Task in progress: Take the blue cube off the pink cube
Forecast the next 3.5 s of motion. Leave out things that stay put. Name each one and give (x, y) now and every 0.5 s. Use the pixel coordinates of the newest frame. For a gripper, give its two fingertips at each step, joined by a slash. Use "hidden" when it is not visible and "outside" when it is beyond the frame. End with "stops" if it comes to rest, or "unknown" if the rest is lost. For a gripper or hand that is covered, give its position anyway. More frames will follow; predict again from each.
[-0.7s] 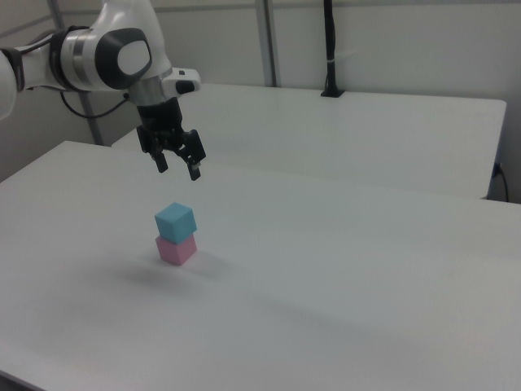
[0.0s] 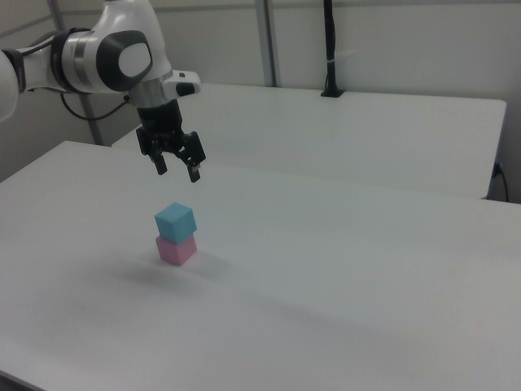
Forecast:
blue cube: (176, 222) (178, 220) (179, 218) (189, 216) (227, 218) (252, 225) (255, 231) (255, 231)
black robot gripper: (162, 173)/(195, 180) (162, 184)/(192, 195) (162, 195)/(189, 209) (170, 205)/(194, 221) (208, 209)/(234, 222) (229, 213)/(260, 221) (210, 199)/(244, 203) (173, 166)/(207, 172)

